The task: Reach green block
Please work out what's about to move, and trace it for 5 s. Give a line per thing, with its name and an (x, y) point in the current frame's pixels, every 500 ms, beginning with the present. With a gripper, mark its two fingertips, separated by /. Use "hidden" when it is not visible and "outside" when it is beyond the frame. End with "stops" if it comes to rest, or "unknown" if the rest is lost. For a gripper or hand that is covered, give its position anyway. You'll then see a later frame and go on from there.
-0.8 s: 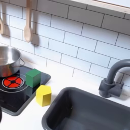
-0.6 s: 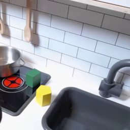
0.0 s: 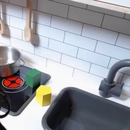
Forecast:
black robot gripper: outside outside outside (4, 85)/(29, 96) (6, 79)/(29, 88) (8, 72)/(29, 81) (13, 68)/(33, 76) (17, 67)/(36, 73) (18, 68)/(37, 74) (19, 69)/(38, 75) (21, 70)/(39, 76)

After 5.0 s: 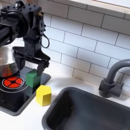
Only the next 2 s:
black robot gripper: (21, 70)/(39, 76) (21, 74)/(39, 80) (22, 78)/(40, 84) (24, 81)/(42, 87) (25, 82)/(43, 88)

